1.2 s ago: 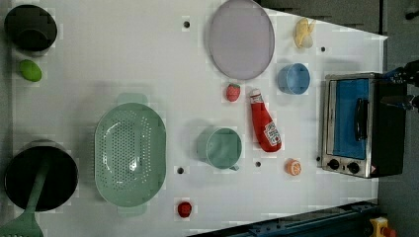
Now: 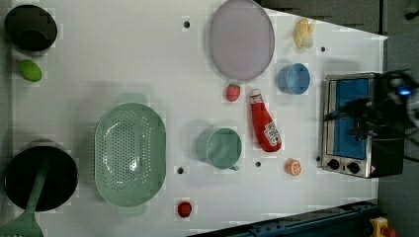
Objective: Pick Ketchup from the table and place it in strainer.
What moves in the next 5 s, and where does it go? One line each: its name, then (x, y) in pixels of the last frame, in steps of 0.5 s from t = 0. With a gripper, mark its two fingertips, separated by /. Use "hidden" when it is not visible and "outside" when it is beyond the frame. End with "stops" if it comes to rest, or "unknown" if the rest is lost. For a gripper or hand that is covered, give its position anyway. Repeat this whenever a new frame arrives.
red ketchup bottle: (265, 124) (265, 124) (265, 124) (265, 124) (271, 121) (303, 116) (337, 98) (248, 124) (193, 141) (155, 152) (126, 160)
black robot gripper: (324, 118)/(348, 132) (294, 124)/(322, 127) (273, 128)/(301, 127) (258, 131)/(284, 129) (258, 132)/(280, 129) (289, 128)/(313, 126) (315, 113)/(347, 117) (227, 140)/(258, 147) (210, 146)/(241, 154) (220, 144)/(251, 153) (260, 132)/(287, 147)

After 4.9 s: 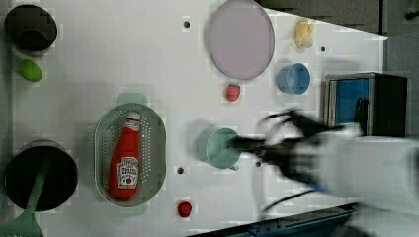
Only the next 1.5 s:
black robot gripper: (227, 142)/(259, 152) (363, 98)/(377, 130) (388, 111)/(400, 144) (374, 112)/(387, 145)

